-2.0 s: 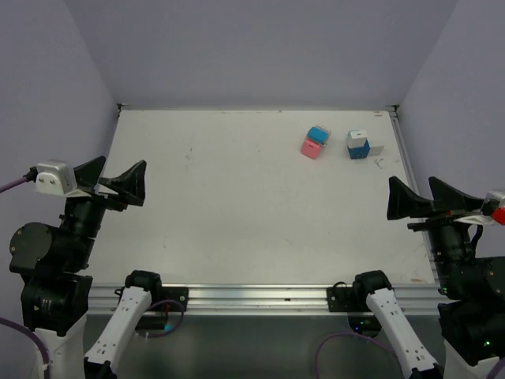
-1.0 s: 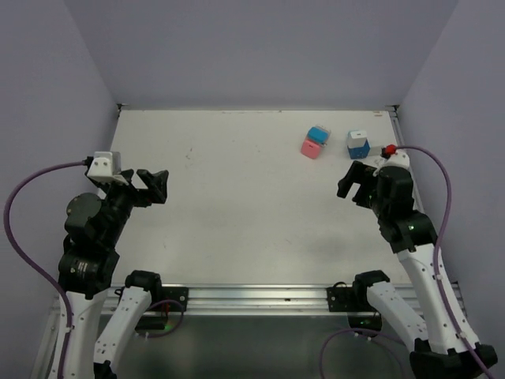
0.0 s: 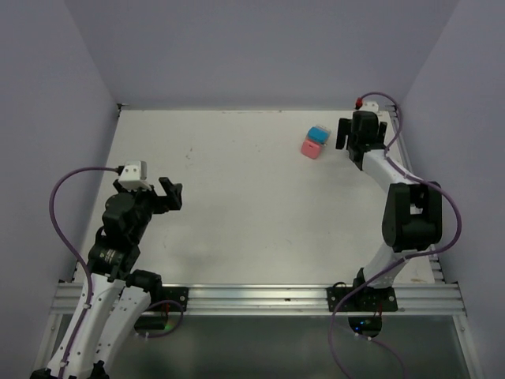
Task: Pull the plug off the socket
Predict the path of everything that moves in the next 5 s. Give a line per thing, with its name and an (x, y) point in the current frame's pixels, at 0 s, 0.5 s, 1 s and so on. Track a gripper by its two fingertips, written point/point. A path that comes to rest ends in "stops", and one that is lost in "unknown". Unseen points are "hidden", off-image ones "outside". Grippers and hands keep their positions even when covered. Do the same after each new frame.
blue cube socket: hidden (358, 148) (354, 148) (350, 169) (315, 201) (269, 211) (247, 214) (249, 214) hidden hidden hidden
teal plug: hidden hidden hidden hidden (307, 188) (258, 199) (235, 205) (235, 205) hidden hidden hidden
robot's left gripper: (151, 185)/(180, 184) (152, 185)/(181, 184) (152, 185)/(181, 184) (151, 185)/(181, 184) (154, 186)/(183, 185) (156, 187)/(185, 186) (165, 188)/(193, 190) (169, 190)/(195, 191) (167, 190)/(194, 191) (163, 189)/(191, 189) (161, 189)/(189, 188)
robot's right gripper: (345, 142)/(372, 144) (342, 136)/(367, 137) (346, 136)/(361, 137) (343, 156)/(359, 157) (306, 192)/(322, 188) (256, 209)/(268, 199) (235, 217)/(252, 200) (234, 210)/(256, 194) (229, 210)/(257, 202) (231, 207)/(256, 206) (240, 207)/(260, 209)

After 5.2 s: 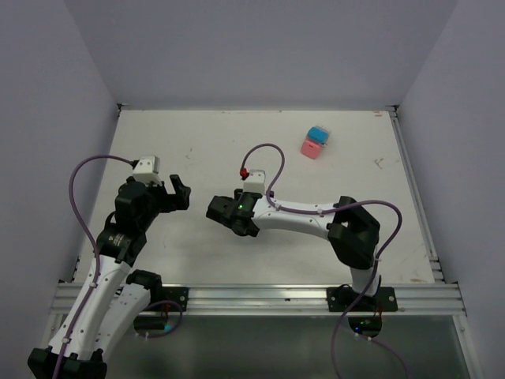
blue cube socket: hidden hidden (261, 218) (262, 217) (262, 217) (262, 217) (255, 221) (251, 223) (248, 224) stops
white plug adapter: hidden hidden hidden (269, 218) (269, 218) (270, 218) (267, 221) (263, 222) (260, 223) stops
flat white plug: hidden hidden hidden hidden hidden hidden (251, 205) (247, 205) (245, 205) stops
teal plug: hidden (248, 223) (247, 222) (248, 220) (248, 220) (248, 220) (241, 224) (236, 226) (234, 227) stops
robot's left gripper: (161, 189)/(189, 188) (161, 189)/(189, 188) (161, 189)/(189, 188) (163, 190)/(191, 189) (165, 191)/(192, 190) (178, 194)/(202, 193) (210, 210)/(228, 203) (229, 222)/(247, 213) (230, 233)/(247, 221) (234, 229)/(247, 219) (234, 229)/(244, 222)
robot's right gripper: (251, 209)/(270, 210) (252, 202)/(270, 200) (261, 207)/(276, 204) (259, 209)/(273, 205) (260, 211)/(274, 208) (263, 211)/(272, 208) (261, 216)/(270, 215) (256, 216)/(265, 215) (254, 217)/(262, 216) stops

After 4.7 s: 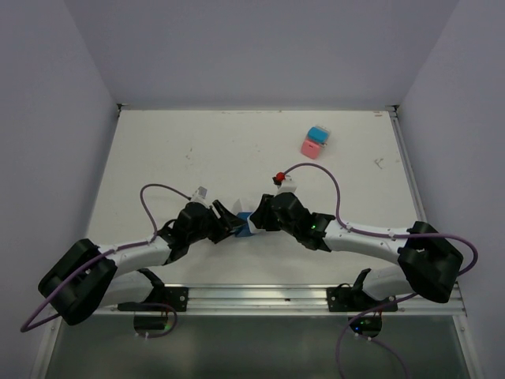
blue cube socket: (245, 224) (243, 225) (240, 226) (238, 227) (240, 226) (241, 225) (238, 224) (240, 222) (240, 220) (237, 218) (232, 219)
white plug adapter: (256, 223) (255, 224) (253, 225) (251, 227) (253, 225) (254, 224) (252, 223) (254, 220) (254, 219) (254, 214) (258, 208)
flat white plug: (241, 206) (240, 206) (237, 208) (236, 209) (237, 207) (238, 206) (235, 206) (237, 204) (237, 202) (232, 201) (224, 201)
robot's left gripper: (235, 229)/(244, 222) (233, 230)/(243, 222) (233, 230)/(242, 222) (229, 231)/(239, 223) (229, 229)/(239, 221) (230, 228)/(241, 220) (227, 228)/(238, 219) (228, 225)/(240, 216) (228, 224)/(239, 215) (225, 221)/(236, 212) (220, 223)/(232, 214)
robot's right gripper: (251, 217)/(259, 217) (250, 218)/(258, 218) (248, 219)/(256, 219) (248, 220)/(256, 220) (250, 218)/(258, 219) (252, 217)/(260, 218) (249, 215)/(257, 217) (252, 213)/(259, 214) (251, 211)/(259, 213) (248, 207)/(256, 208) (250, 203)/(259, 204)

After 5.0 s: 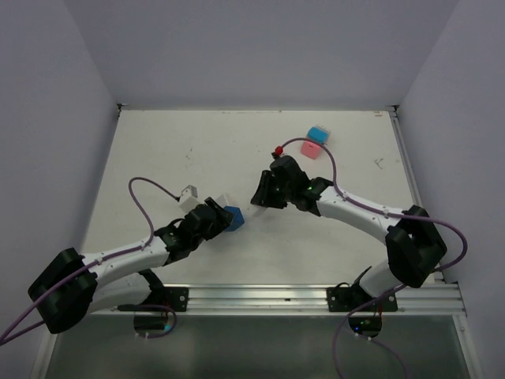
blue cube socket: (232, 219) (226, 219) (228, 225) (238, 231) (241, 234) (243, 236) (244, 238) (244, 236) (245, 234) (244, 223) (241, 219)
white plug adapter: (259, 208) (281, 203) (301, 202) (301, 201) (302, 200) (303, 200) hidden hidden hidden hidden hidden
flat white plug: (223, 201) (218, 202) (223, 208) (237, 212) (244, 216) (250, 219) (254, 221) (253, 218) (257, 218) (259, 210) (259, 208)
teal plug: hidden hidden hidden hidden hidden (231, 230) (232, 230) (230, 229) hidden (231, 211) (230, 205)
robot's left gripper: (218, 223)/(231, 215) (212, 223)/(224, 215) (214, 226)/(228, 222) (224, 228)/(238, 228) (227, 230)/(240, 232) (230, 231)/(243, 235) (231, 232)/(243, 237) (231, 231)/(243, 236) (226, 217)/(245, 224) (224, 221)/(242, 225) (228, 218)/(245, 222)
robot's right gripper: (253, 201)/(262, 202) (277, 193)/(285, 195) (298, 194)/(304, 198) (298, 190)/(308, 198) (304, 190)/(325, 202) (265, 199)/(285, 206) (247, 215)/(264, 222) (247, 217)/(253, 219) (251, 216)/(256, 220) (252, 205)/(257, 209) (252, 202)/(256, 207)

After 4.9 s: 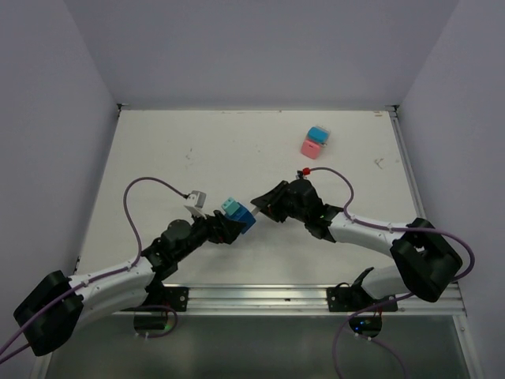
blue cube socket: (241, 220) (239, 217) (236, 215) (233, 217) (233, 218) (233, 218) (230, 219) (231, 223) (236, 231) stops
flat white plug: (259, 208) (258, 207) (255, 206) (252, 208) (252, 210) (261, 205) (283, 193) (289, 193) (277, 205) stops
teal plug: (230, 206) (229, 203) (228, 200) (225, 202) (224, 205) (224, 204) (222, 205) (225, 208) (234, 215) (235, 220) (238, 219)
robot's left gripper: (227, 219)/(245, 223) (229, 215)/(246, 220) (231, 215)/(244, 220) (227, 215)/(240, 221) (226, 218)/(239, 224) (227, 218)/(239, 224) (223, 220)/(236, 225) (223, 223)/(237, 229) (228, 229)/(241, 239) stops
robot's right gripper: (252, 202)/(257, 207) (252, 201)/(255, 207) (249, 200)/(253, 206) (247, 201)/(251, 207) (248, 203)/(251, 209) (252, 201)/(255, 207) (286, 179)/(288, 186) (281, 192)/(286, 197) (273, 201)/(279, 205) (279, 198)/(298, 206) (250, 205)/(272, 201)

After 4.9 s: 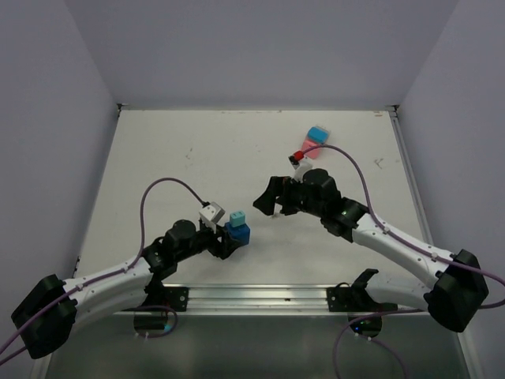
blue cube socket: (238, 234) (238, 233) (238, 232) (238, 231) (240, 224) (243, 217) (245, 211) (245, 232) (238, 226) (229, 215) (227, 212)
teal plug: (238, 219) (238, 218) hidden hidden hidden hidden hidden (260, 113) hidden hidden hidden
robot's left gripper: (230, 231)/(242, 241) (229, 230)/(241, 241) (227, 229)/(240, 239) (229, 229)/(242, 238) (234, 222)/(246, 230) (239, 215)/(252, 222) (238, 213)/(251, 220) (235, 238)/(247, 246) (231, 228)/(243, 237) (218, 216)/(233, 222) (215, 212)/(231, 217)
robot's right gripper: (254, 203)/(275, 200) (226, 216)/(249, 209) (224, 221)/(240, 217) (229, 217)/(241, 214) (234, 205)/(247, 204) (239, 195)/(251, 194) (239, 192)/(251, 192) (252, 129)/(263, 133) (272, 145)/(284, 149) (293, 203)/(305, 204) (292, 219)/(305, 219)

